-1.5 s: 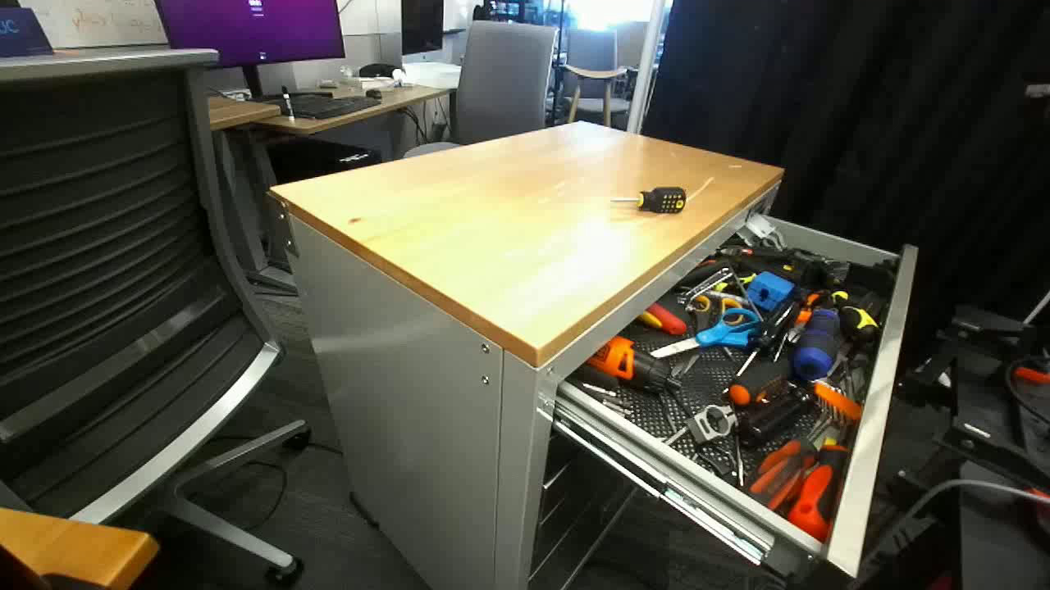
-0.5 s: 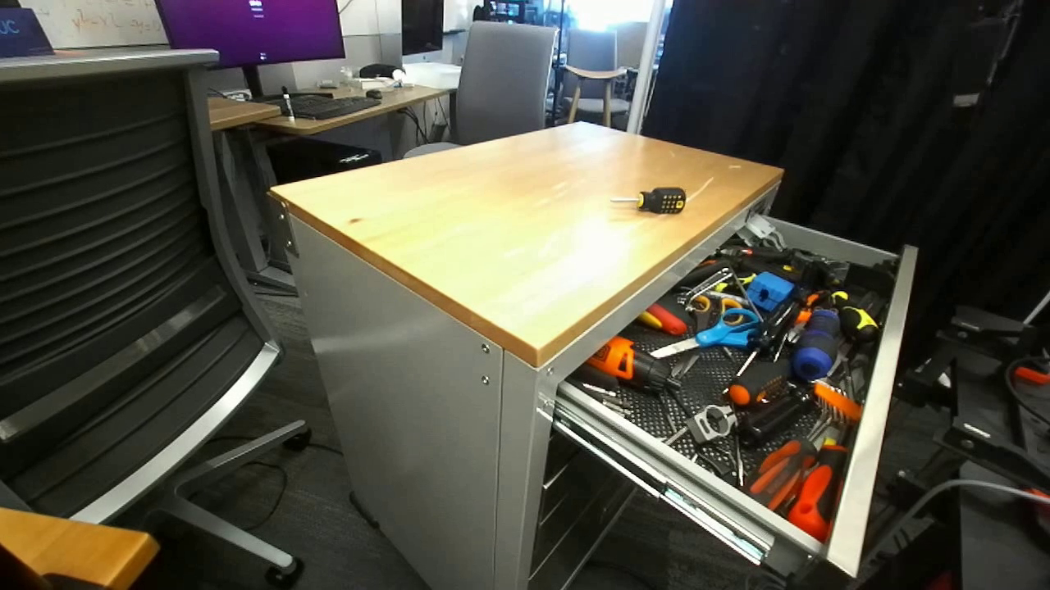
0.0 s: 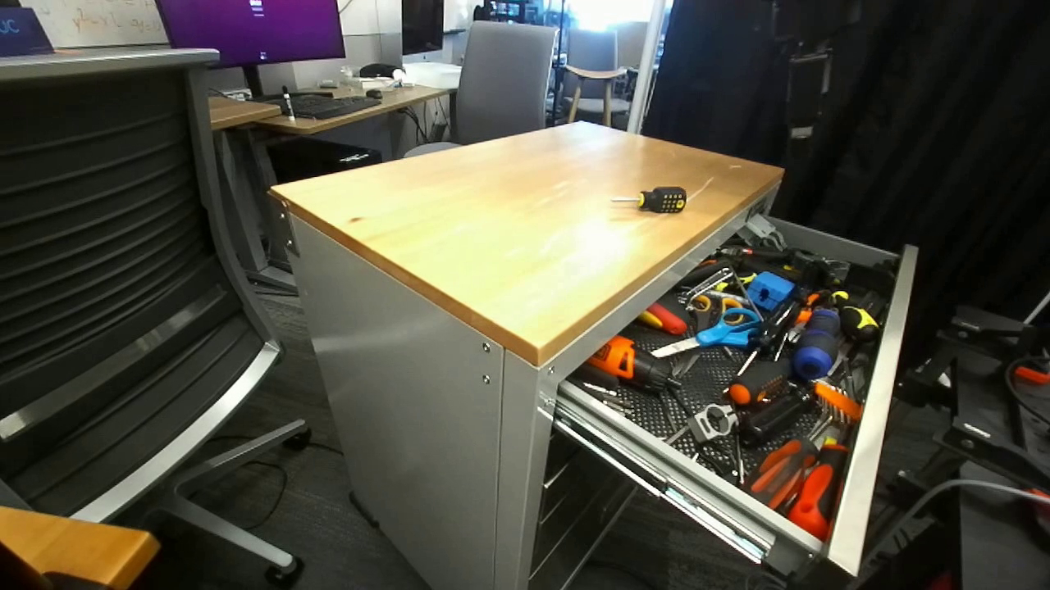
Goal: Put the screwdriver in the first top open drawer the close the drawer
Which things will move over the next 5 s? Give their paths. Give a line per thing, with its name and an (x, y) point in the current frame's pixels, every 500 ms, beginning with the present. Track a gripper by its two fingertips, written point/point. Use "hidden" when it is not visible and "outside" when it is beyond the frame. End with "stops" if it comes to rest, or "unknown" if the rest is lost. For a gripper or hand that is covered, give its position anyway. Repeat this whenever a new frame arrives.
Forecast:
black and yellow stubby screwdriver: (655, 200) (655, 200) (655, 200) (656, 200) (673, 203) (695, 209) (763, 254) (750, 320) (750, 320) (744, 316) (720, 306)
metal tool drawer: (751, 367) (751, 367) (751, 367) (751, 367) (751, 367) (751, 367) (751, 367) (751, 367) (751, 367) (745, 365) (722, 356)
gripper: (797, 133)/(793, 159) (708, 176)/(700, 200) (670, 186)/(658, 214) (667, 191)/(655, 217) (664, 197)/(653, 219) (710, 204)/(699, 228) (778, 228)/(772, 257) (858, 251)/(849, 294) (947, 320)/(936, 353) (920, 340)/(917, 348) (882, 337)/(882, 337)

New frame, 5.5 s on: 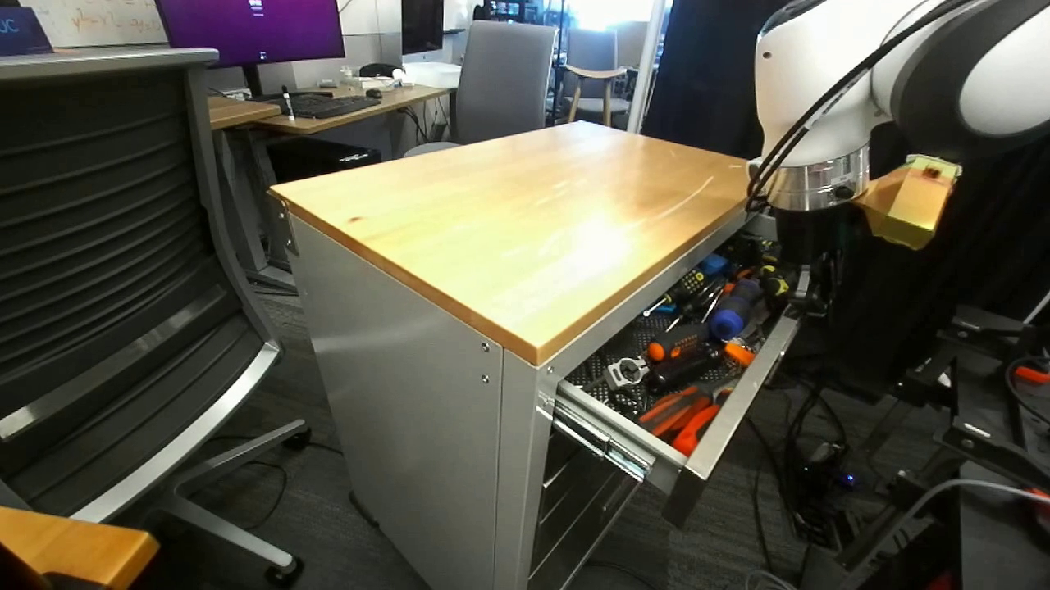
metal tool drawer: (682, 341) (679, 339) (679, 339) (683, 341) (686, 343) (686, 343) (681, 340) (652, 329) (628, 319) (617, 315) (615, 315)
gripper: (820, 325)/(820, 326) (813, 322)/(813, 322) (815, 320)/(813, 322) (847, 293)/(846, 293) (841, 272)/(841, 273) (862, 289)/(862, 290) (818, 314)/(818, 315) (777, 303)/(777, 304) (728, 302)/(728, 302) (707, 299)/(706, 300) (724, 259)/(703, 272)

